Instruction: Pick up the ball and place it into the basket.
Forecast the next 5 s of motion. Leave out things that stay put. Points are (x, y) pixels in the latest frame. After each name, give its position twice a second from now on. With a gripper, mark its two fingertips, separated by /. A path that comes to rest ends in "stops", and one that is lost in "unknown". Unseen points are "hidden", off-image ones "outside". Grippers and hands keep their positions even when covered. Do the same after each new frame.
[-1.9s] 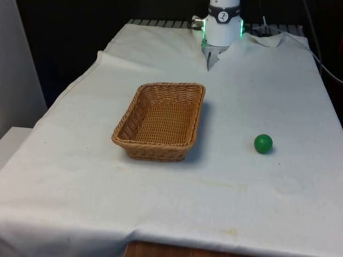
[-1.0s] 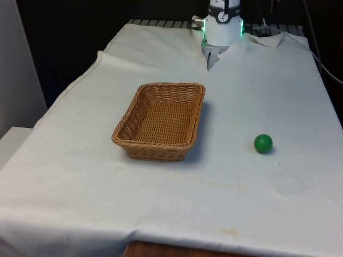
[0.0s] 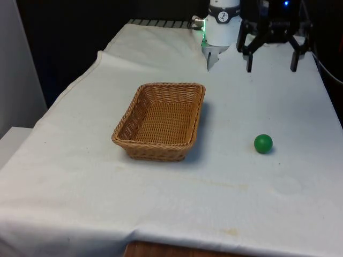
green ball: (263, 143) (263, 143) (263, 143) (263, 143) (263, 143) (261, 143) (262, 133) (267, 116) (272, 99) (272, 81) (267, 61)
black two-finger gripper: (249, 71)/(293, 70) (254, 97)/(298, 97) (256, 120)/(299, 120) (248, 137)/(289, 137) (242, 144)/(282, 144) (246, 147)/(274, 147) (251, 140)/(273, 139) (256, 123)/(278, 122) (260, 107)/(284, 106) (259, 89)/(283, 87) (254, 69)/(279, 68)

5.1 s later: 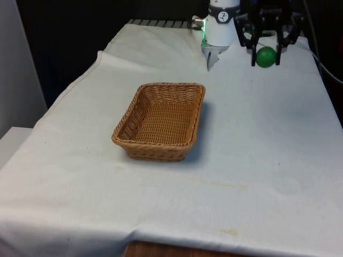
green ball: (266, 57) (248, 49) (221, 58) (192, 73) (175, 90) (166, 105) (162, 110) (152, 114) (148, 114) stops
black two-finger gripper: (253, 65)/(278, 64) (235, 56)/(259, 56) (209, 65)/(232, 65) (182, 79)/(203, 81) (165, 95)/(185, 96) (157, 108)/(175, 111) (153, 110)/(176, 114) (147, 104)/(181, 110) (146, 91)/(181, 97) (154, 80)/(190, 84) (173, 75)/(209, 79)

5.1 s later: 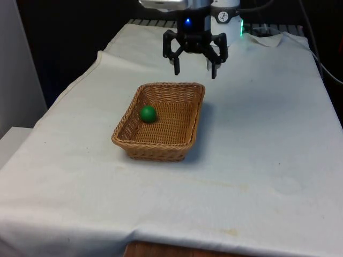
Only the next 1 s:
black two-finger gripper: (177, 74)/(213, 78) (197, 70)/(236, 72) (200, 59)/(241, 60)

